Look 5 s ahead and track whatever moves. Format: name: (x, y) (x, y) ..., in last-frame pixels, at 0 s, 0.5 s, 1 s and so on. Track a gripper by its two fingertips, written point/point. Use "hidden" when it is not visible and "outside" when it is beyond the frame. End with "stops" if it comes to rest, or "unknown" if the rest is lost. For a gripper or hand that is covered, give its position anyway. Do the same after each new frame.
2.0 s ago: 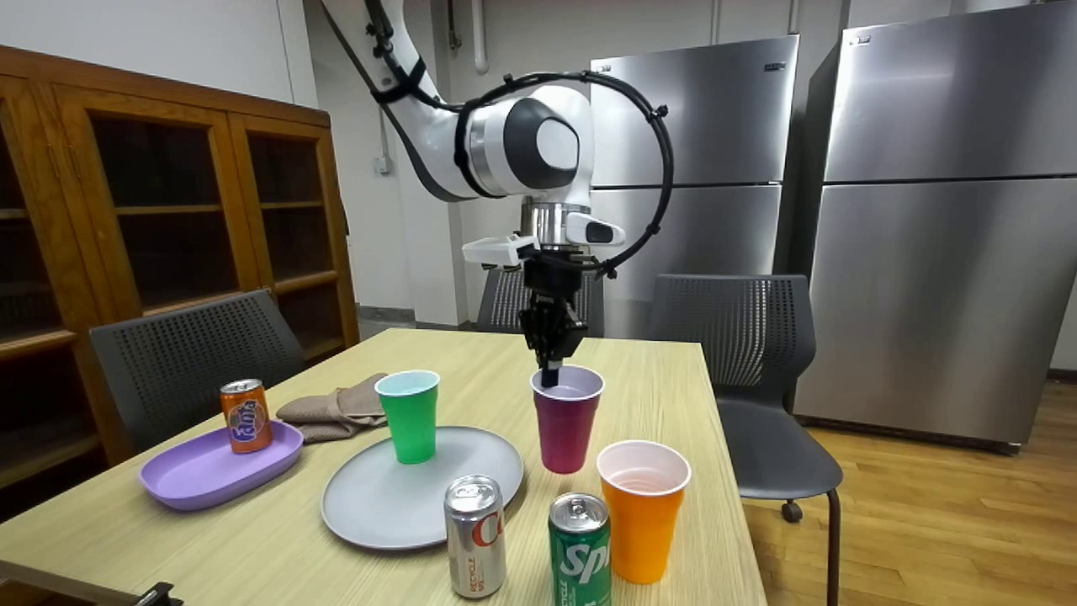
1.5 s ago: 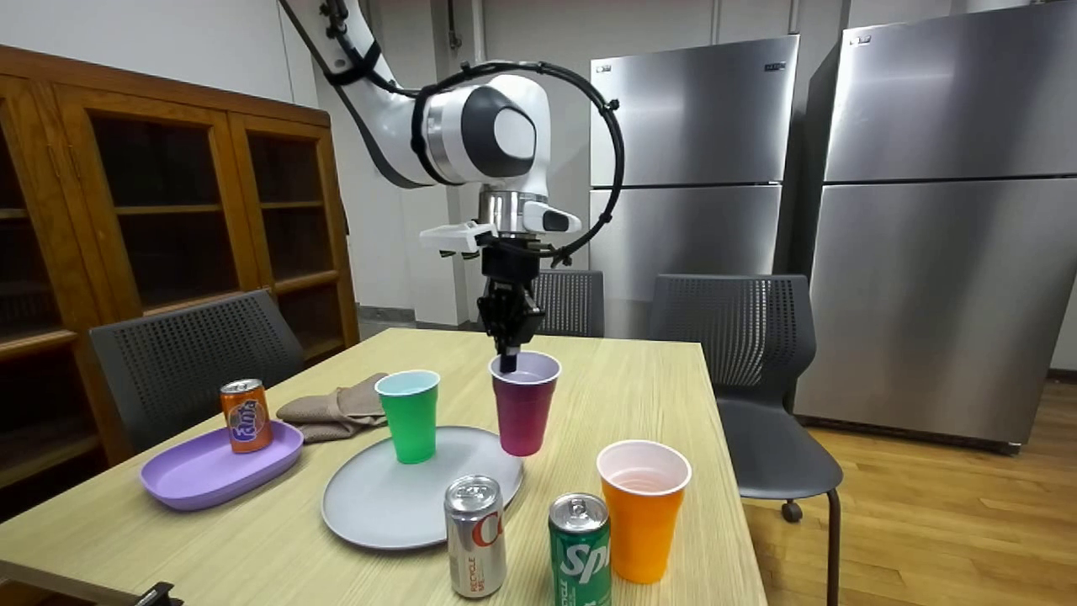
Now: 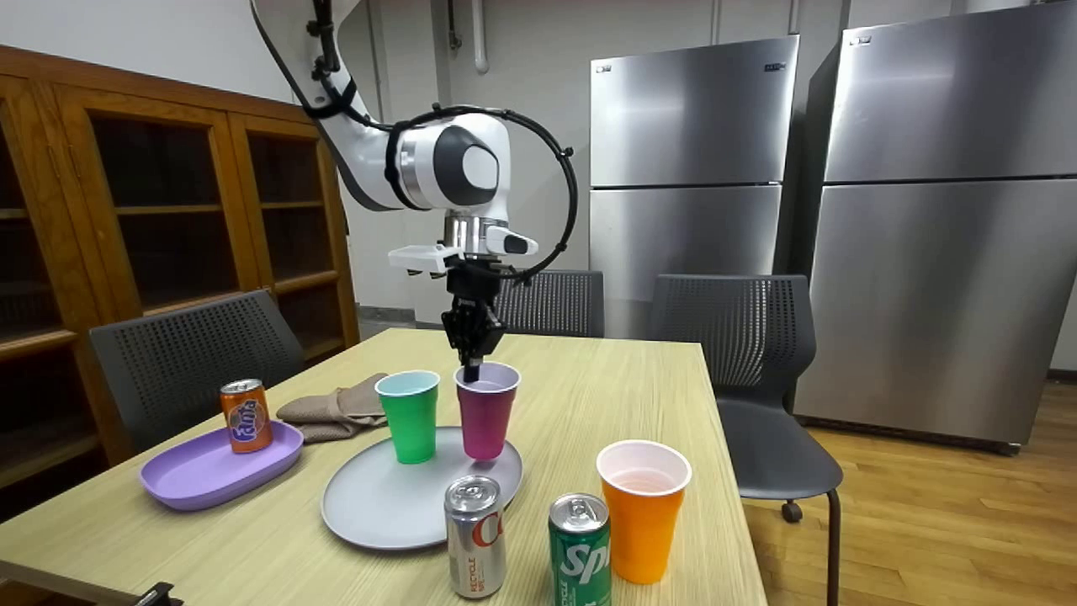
gripper: (472, 382)/(470, 381) (474, 385)/(473, 384) (479, 387)/(466, 383) (494, 373)/(461, 363) (513, 347)/(479, 335) (561, 341)/(526, 326) (604, 352)/(565, 336) (625, 361)/(581, 346) (628, 367)/(584, 352) (645, 391)/(596, 374) (641, 399)/(591, 378)

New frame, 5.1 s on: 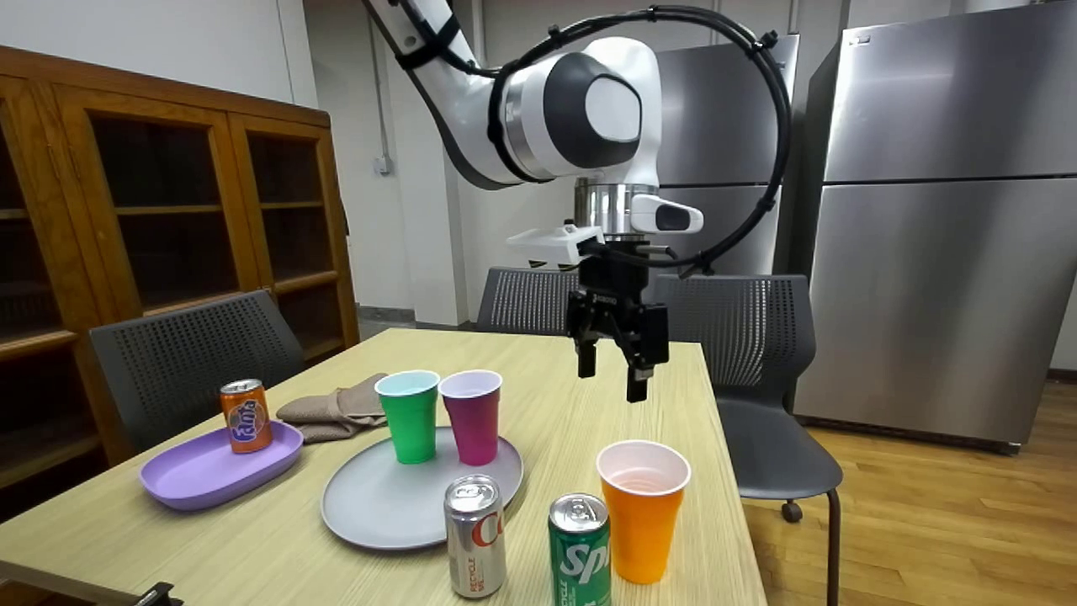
orange plastic cup: (643, 508) (643, 508) (643, 508) (643, 508) (643, 508) (643, 508) (644, 506) (647, 499) (643, 486) (610, 463) (554, 449)
gripper: (639, 401)/(588, 380) (624, 421)/(577, 394) (628, 437)/(582, 406) (628, 459)/(584, 423) (629, 472)/(588, 434) (638, 474)/(597, 437) (636, 472)/(613, 452) (631, 465)/(629, 463) (629, 452)/(627, 450) (594, 428)/(592, 426) (534, 416)/(532, 415)

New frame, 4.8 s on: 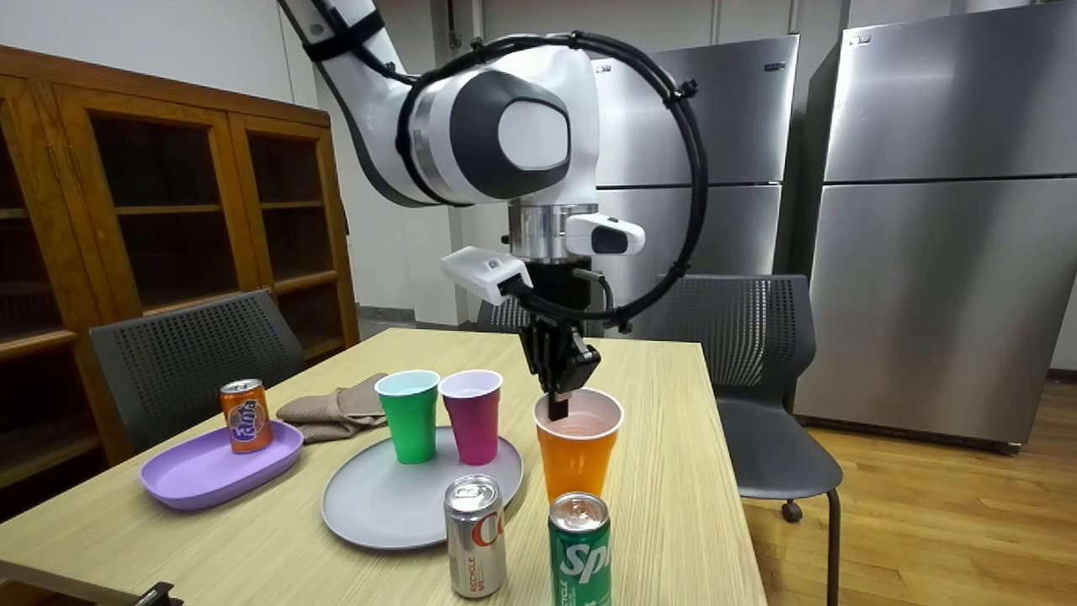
orange plastic cup: (577, 451) (520, 445) (485, 441) (447, 441) (407, 444) (373, 447) (363, 452) (362, 462) (365, 463) (361, 466) (355, 466)
gripper: (559, 419)/(557, 417) (502, 414)/(500, 413) (467, 409)/(464, 408) (427, 412)/(425, 411) (382, 416)/(379, 415) (348, 419)/(346, 418) (339, 427)/(336, 427) (339, 437)/(336, 437) (341, 438)/(338, 438) (345, 438)/(336, 437) (363, 435)/(318, 429)

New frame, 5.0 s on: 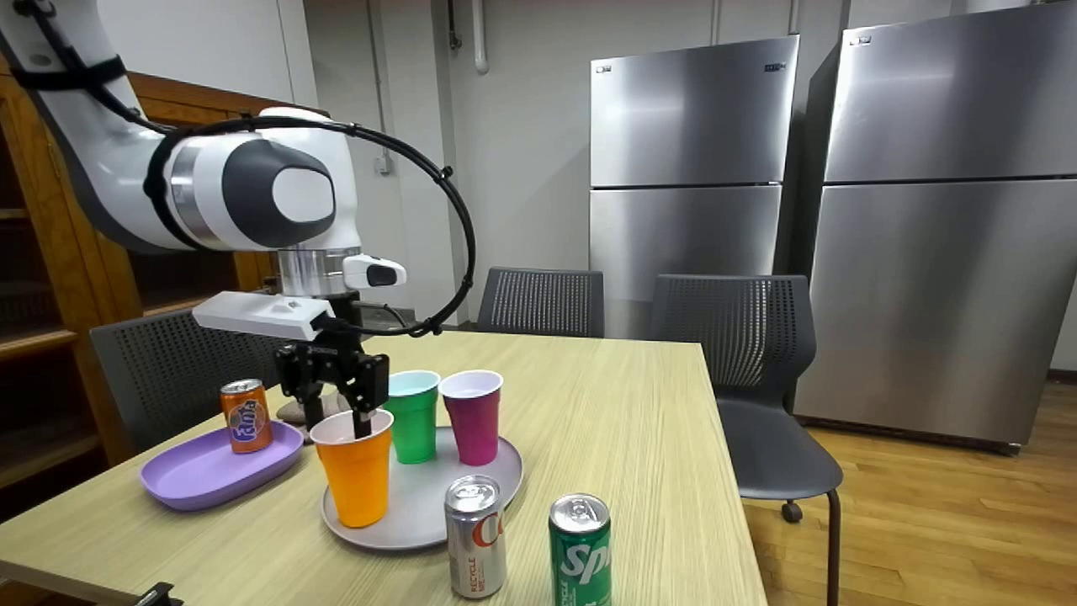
gripper: (363, 435)/(318, 429) (369, 412)/(309, 403) (378, 375)/(319, 363) (416, 359)/(360, 341) (456, 376)/(401, 351) (490, 400)/(434, 375) (481, 445)/(432, 413) (471, 483)/(433, 444) (466, 518)/(435, 473) (476, 539)/(451, 489) (485, 537)/(464, 487)

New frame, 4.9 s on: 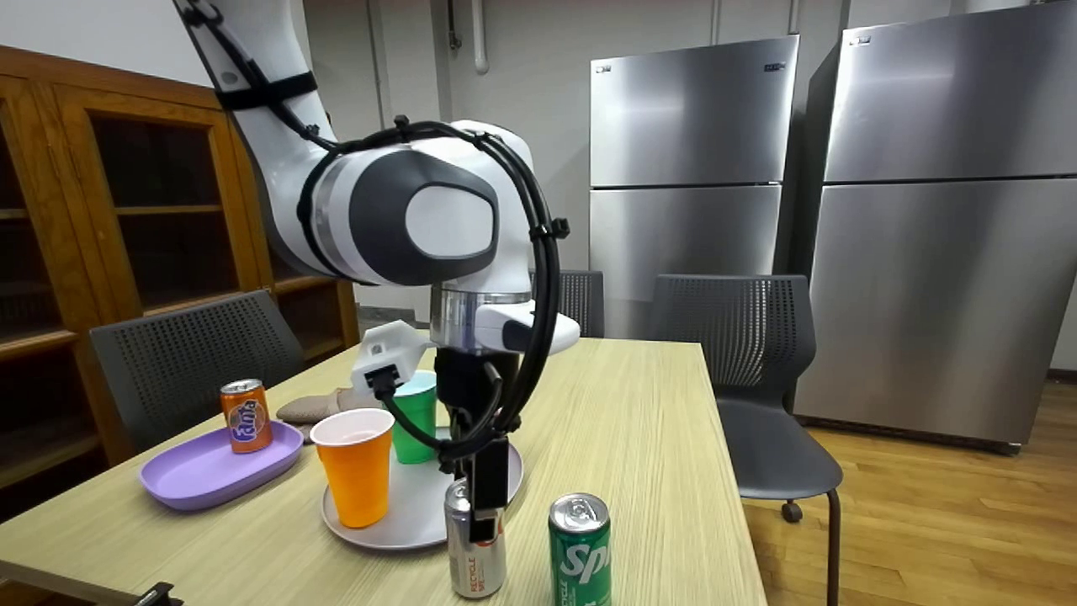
silver Diet Coke can: (475, 537) (476, 537) (478, 537) (468, 480) (457, 424) (439, 373) (384, 342) (331, 322) (279, 323) (236, 329) (213, 347)
gripper: (483, 537)/(462, 487) (479, 539)/(465, 502) (482, 538)/(468, 504) (488, 486)/(469, 458) (477, 421)/(456, 400) (449, 362)/(426, 348) (398, 325)/(372, 314) (343, 308)/(314, 301) (295, 306)/(263, 301) (240, 312)/(203, 310) (196, 333)/(154, 333)

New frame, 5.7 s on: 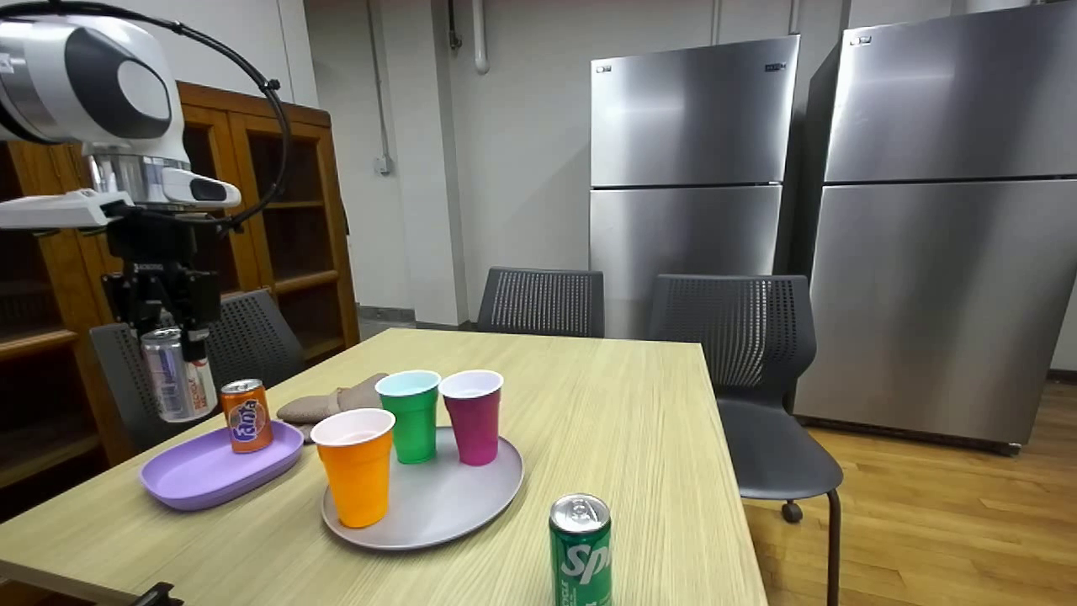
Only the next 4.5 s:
silver Diet Coke can: (178, 374) (210, 380) (230, 394) (246, 407) (257, 414) (269, 420) stops
gripper: (198, 358)/(157, 357) (227, 365)/(190, 363) (248, 381)/(213, 379) (262, 395)/(228, 392) (277, 403)/(244, 400) (287, 410)/(255, 406) (291, 411)/(260, 407) (291, 412)/(260, 408) (302, 402)/(256, 396) (305, 381)/(259, 376)

